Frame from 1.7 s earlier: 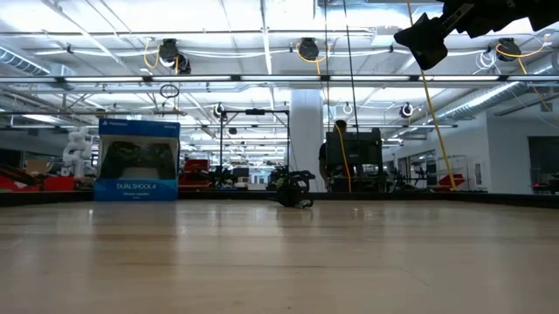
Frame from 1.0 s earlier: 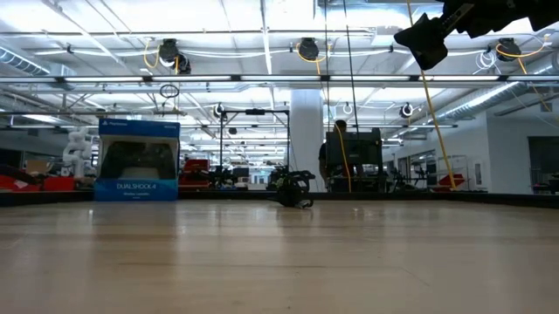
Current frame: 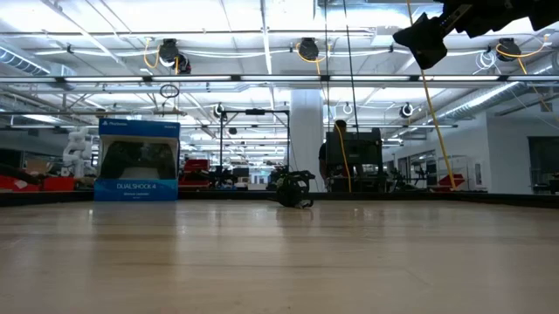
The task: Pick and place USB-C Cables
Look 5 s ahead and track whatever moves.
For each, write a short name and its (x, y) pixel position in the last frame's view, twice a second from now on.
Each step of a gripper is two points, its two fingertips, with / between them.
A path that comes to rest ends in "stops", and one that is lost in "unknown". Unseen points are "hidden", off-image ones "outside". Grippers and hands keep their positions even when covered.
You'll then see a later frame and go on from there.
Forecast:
coiled black USB-C cable: (293, 194) (293, 194) (293, 194) (293, 194) (293, 194) (293, 194) (293, 194) (294, 194) (294, 190) (288, 174) (275, 135)
robot's left gripper: outside outside outside (147, 38)/(147, 38) (176, 59)/(176, 59) (186, 70)/(186, 70) (190, 72)/(190, 72) (197, 63)/(197, 63) (197, 63)/(197, 62) (202, 55)/(201, 55) (205, 62)/(205, 61)
robot's right gripper: outside/(397, 34) (393, 6)/(379, 35) (345, 21)/(342, 40) (302, 93)/(308, 101) (301, 142)/(308, 141) (292, 161)/(302, 157) (292, 167)/(304, 161) (298, 174)/(310, 167) (306, 174)/(310, 172) (306, 153)/(307, 153) (303, 107)/(303, 108)

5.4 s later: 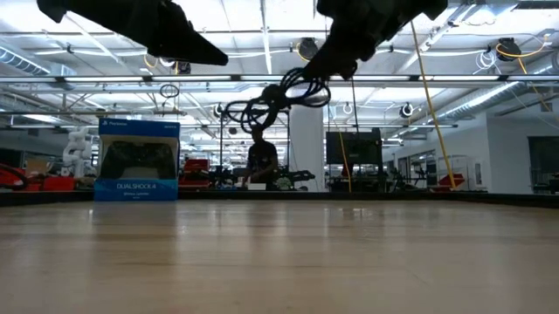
coiled black USB-C cable: (276, 99) (297, 85) (309, 73) (322, 60) (322, 47) (321, 44) (324, 46) (325, 45) (318, 26) (240, 0) hidden
robot's left gripper: (228, 62)/(227, 60) (256, 61)/(256, 60) (284, 31)/(288, 30) (287, 16)/(289, 9) (286, 40)/(284, 31) (289, 44)/(289, 41) (293, 57)/(291, 58) (293, 54)/(292, 55) (290, 47)/(290, 47) (236, 5)/(235, 4) outside
robot's right gripper: (311, 73)/(311, 74) (331, 59)/(330, 60) (354, 42)/(354, 43) (367, 27)/(366, 29) (362, 19)/(360, 21) (360, 16)/(359, 18) (360, 16)/(359, 18) (360, 16)/(358, 18) outside/(353, 4) outside outside

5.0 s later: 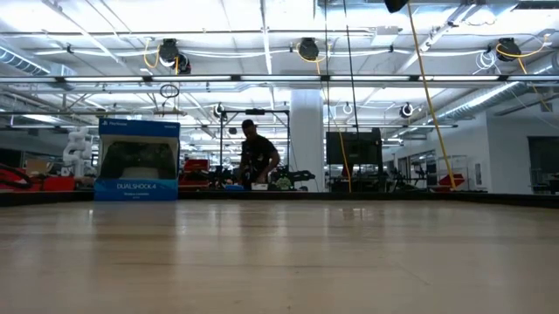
robot's left gripper: outside outside outside outside outside outside outside outside (167, 18)/(165, 14) (229, 26)/(228, 23) (227, 45)/(226, 42)
robot's right gripper: outside outside/(364, 4) outside/(364, 5) outside/(363, 4) outside/(363, 3) outside/(364, 4) outside/(364, 5) outside outside outside (395, 3)/(395, 3)

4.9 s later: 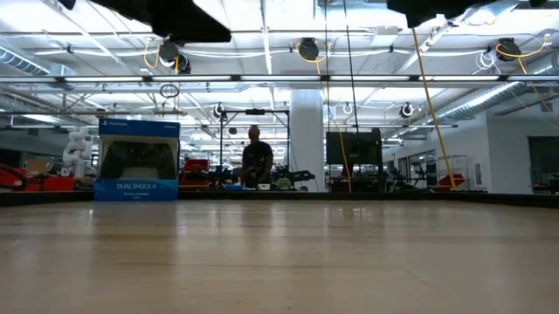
robot's left gripper: (230, 40)/(229, 37) (214, 48)/(213, 46) (184, 67)/(184, 67) (167, 89)/(167, 89) (166, 89)/(166, 89) (167, 82)/(167, 82) (166, 79)/(166, 79) (165, 70)/(165, 70) (164, 79)/(164, 79) (163, 71)/(162, 71) (140, 44)/(139, 44)
robot's right gripper: outside (404, 28)/(404, 28) (409, 42)/(409, 42) (409, 69)/(409, 69) (418, 67)/(418, 67) (429, 67)/(429, 67) (440, 56)/(440, 56) (438, 82)/(438, 82) (438, 84)/(438, 84) (437, 80)/(437, 80) (437, 79)/(437, 79)

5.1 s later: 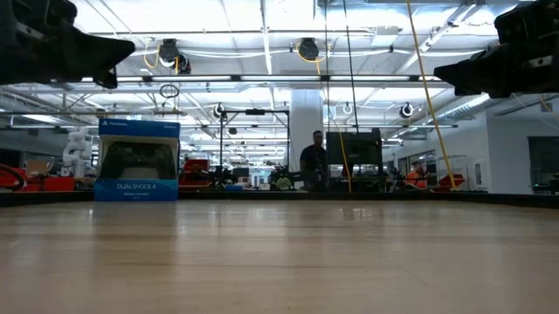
robot's left gripper: (135, 47)/(134, 47) (128, 71)/(128, 71) (130, 82)/(130, 81) stops

